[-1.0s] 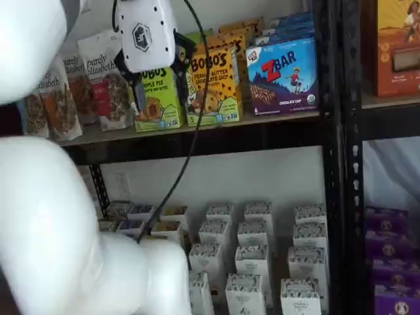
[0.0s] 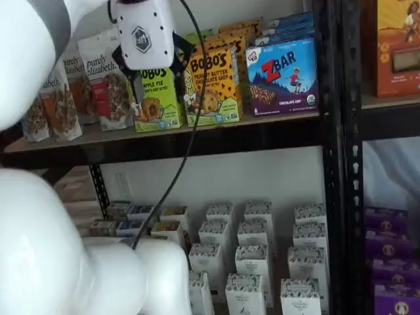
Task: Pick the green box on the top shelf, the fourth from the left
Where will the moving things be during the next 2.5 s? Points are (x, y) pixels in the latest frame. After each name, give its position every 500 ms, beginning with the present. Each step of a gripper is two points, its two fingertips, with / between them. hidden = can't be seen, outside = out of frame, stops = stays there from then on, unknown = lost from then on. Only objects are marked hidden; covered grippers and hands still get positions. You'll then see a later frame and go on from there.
robot gripper: (139, 110)/(181, 102) (130, 105)/(171, 98) (126, 96)/(164, 90) (125, 80)/(161, 74) (126, 76)/(158, 70) (126, 71)/(156, 66)

